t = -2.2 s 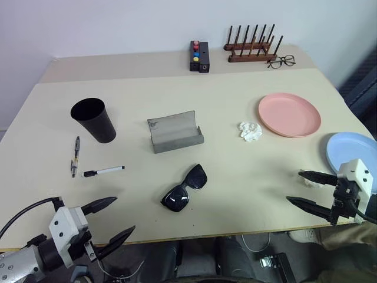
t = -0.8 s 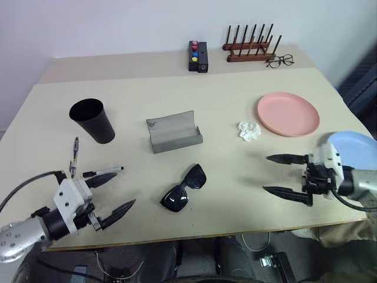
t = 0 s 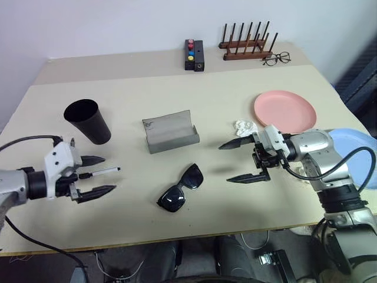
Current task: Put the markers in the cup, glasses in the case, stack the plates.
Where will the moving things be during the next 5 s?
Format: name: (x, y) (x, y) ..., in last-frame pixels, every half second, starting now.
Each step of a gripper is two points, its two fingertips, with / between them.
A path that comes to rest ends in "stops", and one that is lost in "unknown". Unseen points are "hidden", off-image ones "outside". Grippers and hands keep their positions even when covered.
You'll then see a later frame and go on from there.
white marker with black cap: (100, 173) (95, 175) (95, 177) (96, 178) (99, 169) (107, 98) (79, 94) (51, 90) (37, 86) (43, 85) (48, 89)
gray pen: (71, 159) (66, 162) (66, 163) (66, 163) (66, 164) stops
left gripper: (105, 159)/(117, 186) (95, 151)/(105, 177) (95, 159)/(102, 178) (95, 169)/(99, 180) (99, 167)/(100, 172) (107, 100)/(110, 104) (80, 97)/(83, 99) (52, 94)/(57, 94) (37, 91)/(44, 90) (43, 90)/(49, 89) (48, 93)/(54, 92)
right gripper: (218, 148)/(226, 180) (215, 140)/(220, 169) (216, 137)/(220, 166) (217, 134)/(220, 163) (218, 132)/(221, 161) (216, 130)/(217, 159) (214, 130)/(216, 158) (212, 129)/(215, 157) (212, 120)/(213, 148) (212, 97)/(209, 126) (208, 82)/(204, 112)

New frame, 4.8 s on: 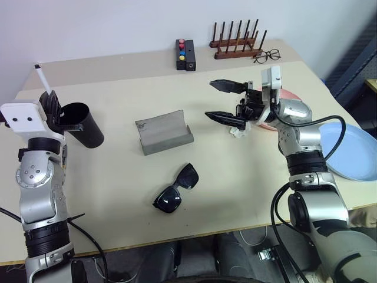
white marker with black cap: (47, 87) (50, 93) hidden hidden hidden (85, 125) stops
gray pen: (63, 164) hidden hidden hidden hidden (63, 164) (63, 164) (63, 164) (63, 164) (57, 170) (57, 170)
left gripper: (47, 91)/(54, 90) (50, 96)/(55, 95) (43, 96)/(64, 95) (36, 96)/(72, 94) (20, 121)/(54, 118) (0, 165)/(25, 159) (38, 167)/(74, 165) (42, 169)/(74, 167) (55, 170)/(72, 169) (55, 172)/(59, 170) (0, 153)/(2, 150)
right gripper: (209, 83)/(205, 113) (207, 81)/(203, 110) (207, 80)/(203, 110) (207, 80)/(203, 110) (207, 92)/(204, 121) (209, 110)/(207, 138) (207, 108)/(206, 137) (201, 127)/(205, 157) (201, 127)/(204, 156) (201, 127)/(204, 156) (199, 121)/(202, 151)

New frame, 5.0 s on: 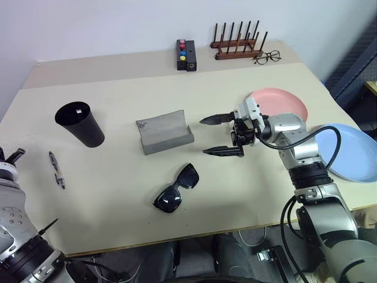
gray pen: (57, 170) (57, 170) (57, 170) (57, 170) (54, 174) hidden hidden (45, 60) (44, 71) (54, 77) (51, 73)
left gripper: (0, 153)/(2, 150) (42, 165)/(52, 160) (38, 173)/(62, 160) (50, 176)/(65, 171) (52, 176)/(57, 173) (0, 131)/(0, 129) (16, 98)/(18, 96) (36, 72)/(41, 71) (43, 73)/(50, 73) (51, 78)/(58, 77) (48, 75)/(55, 74)
right gripper: (199, 121)/(202, 151) (199, 121)/(201, 150) (199, 121)/(201, 150) (203, 123)/(204, 152) (201, 121)/(203, 150) (201, 116)/(202, 145) (200, 100)/(198, 129) (199, 90)/(195, 120) stops

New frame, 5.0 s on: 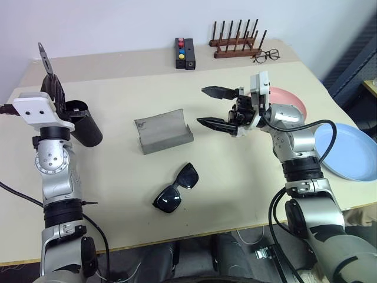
gray pen: (51, 73) hidden hidden hidden (72, 123) (72, 122) (72, 122) (73, 122) stops
gray glasses case: (164, 133) (164, 133) (164, 133) (164, 133) (164, 133) (164, 133) (167, 134) (172, 135) (176, 136) (178, 136) (179, 135)
black sunglasses: (176, 189) (176, 189) (176, 189) (176, 189) (176, 189) (176, 189) (175, 192) (172, 199) stops
left gripper: (48, 75)/(55, 74) (78, 88)/(92, 94) (122, 105)/(133, 118) (156, 125)/(162, 144) (160, 130)/(162, 149) (155, 135)/(156, 154) (155, 141)/(155, 155) (157, 145)/(157, 153) (159, 148)/(160, 152) (160, 146)/(161, 150) (161, 145)/(161, 149)
right gripper: (201, 90)/(197, 119) (215, 98)/(210, 127) (232, 109)/(227, 136) (247, 119)/(240, 145) (246, 123)/(237, 149) (246, 121)/(235, 148) (244, 119)/(234, 145) stops

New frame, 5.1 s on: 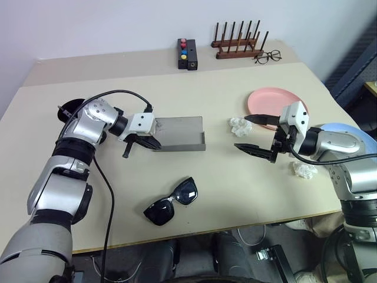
left gripper: (161, 145)/(161, 149) (163, 147)/(159, 158) (170, 124)/(166, 149) (176, 130)/(176, 157) (168, 169)/(167, 194) (165, 185)/(166, 210) (170, 184)/(171, 210) (171, 190)/(173, 215) (171, 189)/(172, 212) (170, 190)/(170, 208) (170, 191)/(169, 207)
right gripper: (244, 117)/(234, 144) (242, 119)/(232, 146) (240, 120)/(232, 147) (230, 152)/(227, 181) (226, 162)/(223, 192) (225, 164)/(221, 192) (224, 162)/(220, 191) (225, 161)/(221, 190) stops

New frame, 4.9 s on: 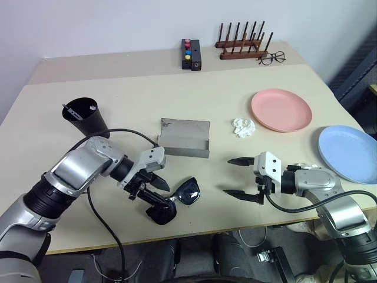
black sunglasses: (174, 200) (174, 200) (174, 201) (177, 195) (187, 181) (201, 133) (197, 121) (189, 130) (183, 137) (180, 139) (184, 142)
left gripper: (170, 190)/(169, 207) (169, 192)/(168, 208) (174, 192)/(171, 206) (178, 189)/(175, 200) (183, 179)/(181, 185) (196, 134)/(195, 138) (192, 121)/(191, 125) (185, 130)/(184, 134) (180, 137)/(178, 141) (177, 137)/(175, 141) (180, 133)/(170, 152)
right gripper: (227, 161)/(223, 190) (227, 161)/(223, 190) (229, 160)/(224, 188) (231, 157)/(226, 185) (233, 155)/(227, 183) (233, 150)/(227, 177) (233, 149)/(226, 176) (233, 149)/(225, 176) (233, 150)/(226, 176) (235, 148)/(227, 174) (238, 147)/(229, 173)

